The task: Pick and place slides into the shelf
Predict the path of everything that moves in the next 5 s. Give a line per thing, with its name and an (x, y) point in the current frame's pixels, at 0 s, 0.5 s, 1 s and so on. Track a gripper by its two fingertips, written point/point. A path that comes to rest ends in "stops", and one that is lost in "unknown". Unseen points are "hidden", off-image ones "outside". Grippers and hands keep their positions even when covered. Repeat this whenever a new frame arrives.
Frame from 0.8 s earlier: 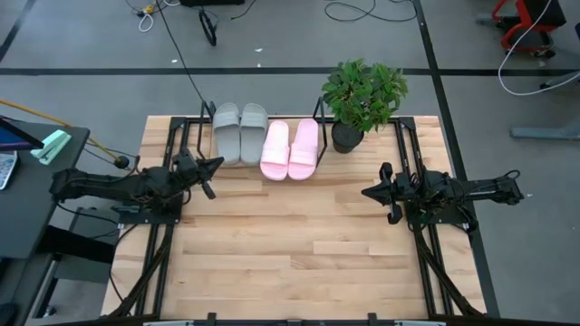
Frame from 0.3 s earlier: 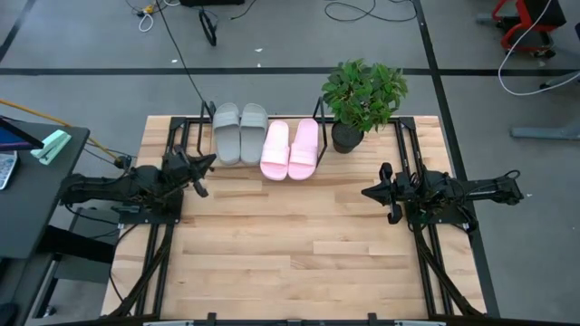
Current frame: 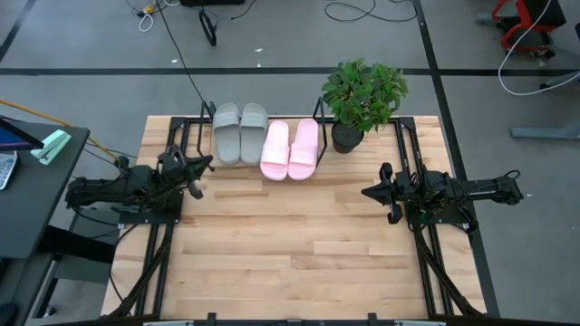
robot's left gripper: (213, 157)/(213, 157) (219, 164)/(219, 164) (224, 176)/(224, 176) (226, 190)/(226, 190) stops

